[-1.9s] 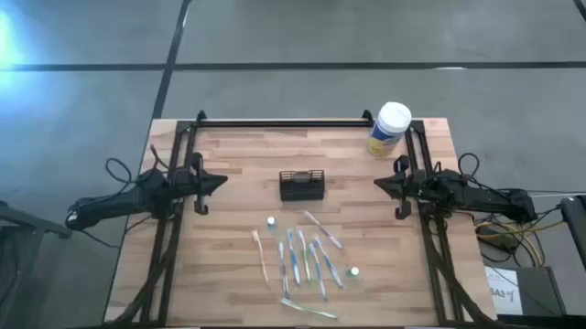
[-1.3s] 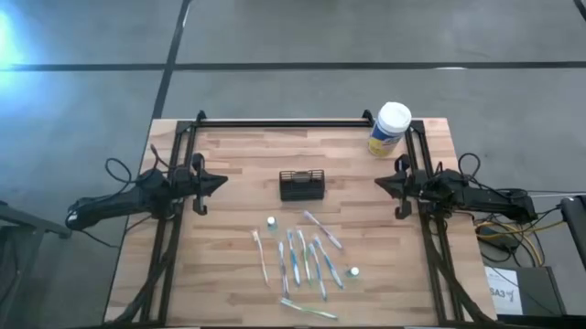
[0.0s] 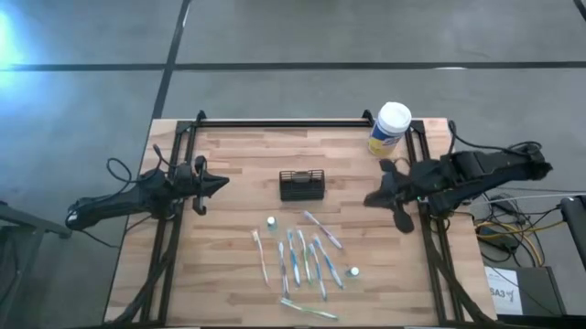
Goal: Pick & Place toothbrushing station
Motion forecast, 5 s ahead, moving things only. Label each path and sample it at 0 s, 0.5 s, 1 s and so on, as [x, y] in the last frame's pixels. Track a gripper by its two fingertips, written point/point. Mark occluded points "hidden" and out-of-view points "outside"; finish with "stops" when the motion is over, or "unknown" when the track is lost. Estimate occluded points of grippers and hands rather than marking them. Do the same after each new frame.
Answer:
small teal mouthwash bottle: [353, 273] [353, 273] [353, 273] hidden hidden hidden hidden hidden hidden hidden [335, 223]
robot's right gripper: [364, 208]/[364, 208] [359, 235]/[358, 230] [357, 260]/[356, 248] [351, 277]/[352, 264] [353, 279]/[355, 267] [355, 277]/[356, 265] [354, 277]/[355, 267] [357, 275]/[357, 270] [353, 273]/[353, 267] [343, 250]/[343, 244] [346, 224]/[345, 219]

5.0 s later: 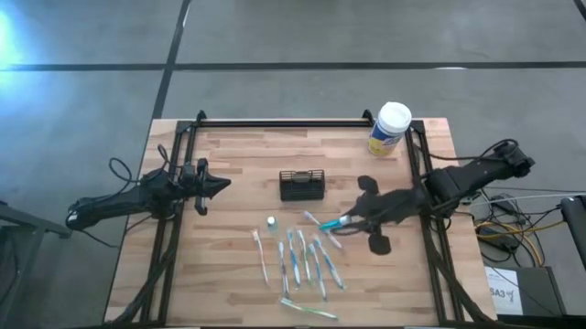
small teal mouthwash bottle: [334, 223] [343, 216] [345, 207] [336, 194] [327, 182] [306, 181] hidden hidden hidden hidden hidden
robot's right gripper: [345, 225]/[344, 219] [355, 219]/[354, 214] [359, 214]/[358, 209] [355, 201]/[355, 196] [333, 185]/[334, 180] [310, 181]/[311, 176] [303, 185]/[303, 181] [301, 185]/[302, 180] [301, 189]/[302, 185] stops

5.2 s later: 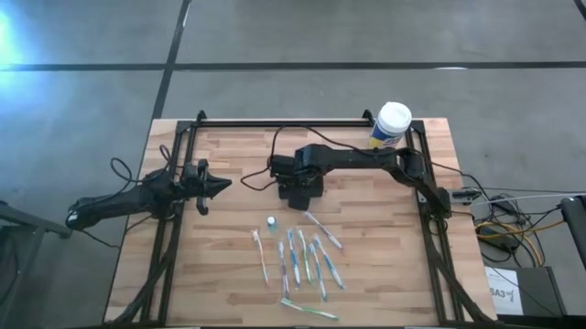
robot's left gripper: [231, 183]/[231, 183] [231, 183]/[231, 183] [231, 183]/[231, 184] [231, 183]/[231, 184] [231, 181]/[231, 182] [229, 174]/[229, 174] [223, 160]/[224, 160] [248, 167]/[248, 167] [274, 188]/[275, 191] [271, 204]/[279, 217] [265, 213]/[275, 227]
robot's right gripper: [297, 190]/[298, 182] [298, 186]/[300, 178] [307, 168]/[308, 164] [345, 173]/[345, 172] [377, 177]/[377, 177] [381, 181]/[381, 181] [376, 177]/[376, 177] stops

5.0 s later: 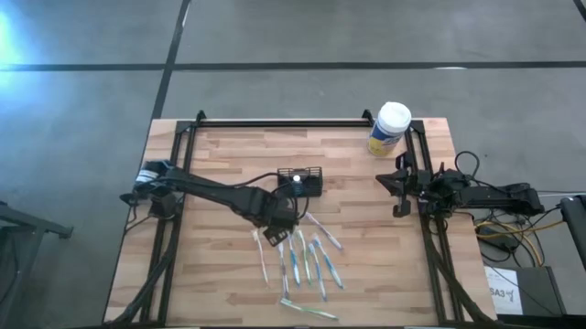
robot's left gripper: [265, 213]/[275, 227] [270, 217]/[279, 230] [272, 216]/[281, 230] [273, 218]/[279, 227] [275, 220]/[277, 225] [271, 212]/[272, 218] [248, 197]/[248, 204] [238, 201]/[238, 207] [235, 206]/[235, 211] [235, 206]/[235, 211] [238, 188]/[238, 195]

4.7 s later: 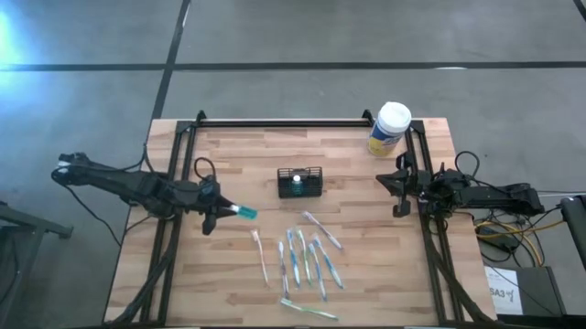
small teal mouthwash bottle: [244, 211] [250, 185] [277, 175] [297, 178] [305, 180] [307, 180] [307, 181] [306, 183] [306, 185] hidden hidden
robot's left gripper: [235, 206]/[236, 211] [240, 177]/[241, 184] [273, 164]/[272, 171] [294, 170]/[292, 176] [306, 171]/[304, 176] [304, 168]/[302, 174] [305, 173]/[303, 178] [306, 178]/[304, 183] [306, 182]/[304, 187] stops

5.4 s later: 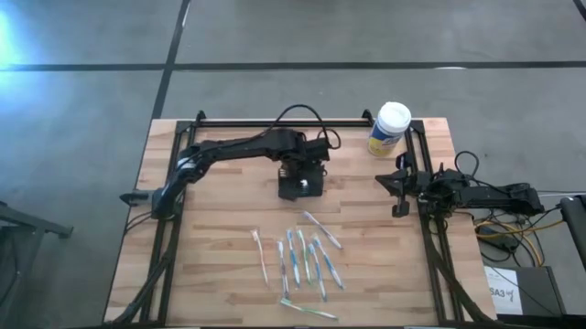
robot's left gripper: [303, 176]/[300, 186] [288, 174]/[286, 180] [251, 170]/[251, 171] [244, 177]/[244, 177] [236, 183]/[236, 183] [236, 186]/[236, 187] stops
robot's right gripper: [376, 177]/[376, 177] [375, 178]/[375, 178] [375, 178]/[375, 178] [375, 178]/[375, 178] [374, 179]/[374, 179] [371, 168]/[371, 168] [367, 172]/[367, 171] [343, 194]/[343, 194] [316, 218]/[317, 218] [313, 227]/[317, 219] [314, 230]/[320, 221]

